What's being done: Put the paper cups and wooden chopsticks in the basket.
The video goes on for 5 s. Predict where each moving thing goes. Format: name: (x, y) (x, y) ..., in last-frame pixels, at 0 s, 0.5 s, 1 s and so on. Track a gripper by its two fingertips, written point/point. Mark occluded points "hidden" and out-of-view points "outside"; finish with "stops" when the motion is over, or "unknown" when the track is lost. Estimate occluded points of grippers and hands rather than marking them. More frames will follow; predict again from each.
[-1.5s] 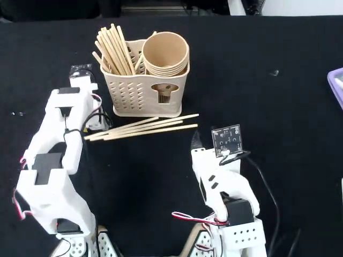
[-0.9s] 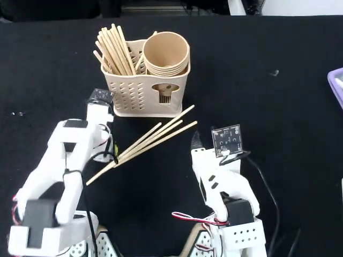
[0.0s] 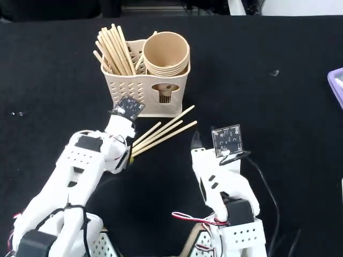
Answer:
wooden chopstick: (155, 145) (155, 145) (155, 145) (154, 145) (154, 145) (154, 145) (154, 145) (154, 145) (154, 145) (153, 148) (150, 156)
wooden chopstick: (142, 146) (136, 146) (130, 146) (123, 147) (130, 152) (130, 152) (130, 152) (130, 152) (130, 152) (130, 155) (127, 164)
wooden chopstick: (124, 154) (122, 152) (121, 149) stops
left gripper: (118, 154)/(131, 162) (113, 155)/(124, 164) (107, 156)/(117, 165) (102, 157)/(110, 167) (115, 160)/(128, 175) (116, 159)/(129, 173) (116, 157)/(129, 170) (116, 156)/(128, 169) (119, 156)/(129, 167) (123, 160)/(130, 167) (120, 169)/(125, 175)

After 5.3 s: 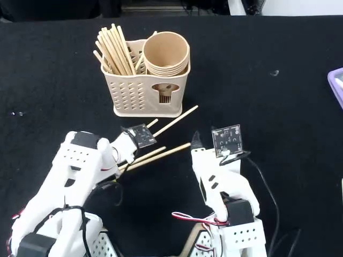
wooden chopstick: (146, 161) (113, 141) (89, 106) (70, 52) (107, 21) (118, 23) (125, 43) (133, 60) stops
wooden chopstick: (123, 168) (89, 150) (63, 118) (63, 56) (106, 22) (115, 24) (122, 44) (130, 60) stops
left gripper: (113, 175)/(115, 180) (77, 158)/(80, 162) (60, 122)/(64, 125) (66, 62)/(74, 63) (105, 25)/(114, 24) (115, 33)/(126, 33) (102, 49)/(117, 48) (98, 100)/(114, 104) (111, 151)/(124, 159) (121, 154)/(135, 163) (125, 150)/(140, 161)
right gripper: (197, 131)/(213, 127) (203, 130)/(212, 128) (207, 129)/(211, 129) (207, 129)/(211, 129) (207, 129)/(211, 129) (207, 129)/(211, 129) (206, 129)/(211, 129) stops

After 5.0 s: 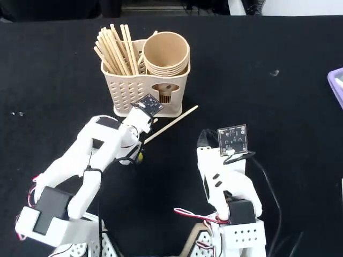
wooden chopstick: (133, 60) (133, 60) (133, 60) (133, 60) (133, 57) (130, 59) (126, 66) (128, 61) stops
wooden chopstick: (130, 60) (130, 60) (130, 60) (130, 60) (130, 57) (127, 60) (124, 68) (125, 63) stops
wooden chopstick: (160, 132) (160, 132) (160, 132) (142, 139) (110, 124) (68, 79) (50, 48) (65, 32) (107, 28) (125, 27) (123, 28)
wooden chopstick: (119, 148) (119, 148) (122, 150) (102, 157) (87, 151) (97, 133) (117, 130) stops
left gripper: (125, 150)/(140, 161) (123, 144)/(136, 154) (134, 147)/(140, 154) (113, 154)/(117, 159) (87, 142)/(90, 145) (58, 109)/(64, 111) (52, 84)/(60, 83) (72, 61)/(81, 60) (107, 51)/(115, 51) (123, 47)/(129, 48) (121, 47)/(127, 48)

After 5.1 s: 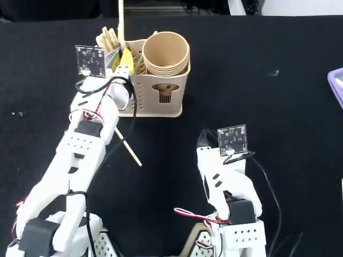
wooden chopstick: (122, 28) (135, 59) stops
wooden chopstick: (117, 130) (117, 130) (117, 130) (117, 130) (117, 130) (117, 129) (116, 128) (118, 129) (120, 132) (117, 140) (140, 154)
left gripper: (120, 47)/(126, 48) (113, 48)/(123, 47) (103, 36)/(115, 34) (79, 76)/(90, 74) (55, 115)/(66, 113) (41, 139)/(51, 136) stops
right gripper: (204, 130)/(208, 129) (204, 130)/(208, 129) (204, 130)/(208, 129) (177, 140)/(183, 136) (151, 150)/(158, 144) (132, 154)/(140, 146) (123, 147)/(132, 139) (128, 149)/(136, 142) (133, 151)/(139, 146) (140, 154)/(143, 150) (155, 164)/(157, 161)

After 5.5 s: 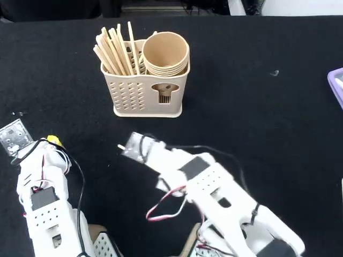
wooden chopstick: (163, 169) (160, 156) (156, 143) (145, 73) (119, 31) (113, 26) (125, 47) (132, 60) stops
left gripper: (41, 139)/(51, 136) (41, 139)/(51, 136) (41, 139)/(51, 136) (41, 139)/(51, 136) (41, 139)/(51, 136) (41, 139)/(51, 136) (41, 139)/(51, 136) (48, 138)/(58, 136) (62, 142)/(73, 142) (70, 154)/(80, 154) (73, 162)/(82, 162)
right gripper: (169, 174)/(172, 171) (163, 159)/(165, 156) (156, 145)/(159, 142) (143, 78)/(149, 74) (114, 29)/(121, 25) (107, 23)/(114, 19) (119, 12)/(131, 9) (171, 51)/(177, 48) (214, 117)/(220, 117) (211, 146)/(216, 145) (212, 155)/(217, 154)

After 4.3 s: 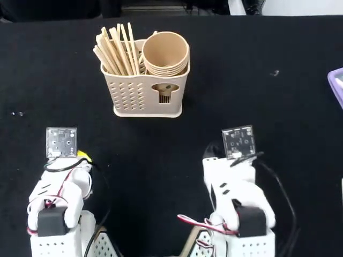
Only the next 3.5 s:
left gripper: (69, 151)/(79, 151) (71, 159)/(81, 159) (74, 166)/(84, 167) (77, 172)/(86, 173) stops
right gripper: (211, 142)/(215, 141) (211, 151)/(216, 150) (212, 160)/(217, 159) (213, 167)/(218, 167) stops

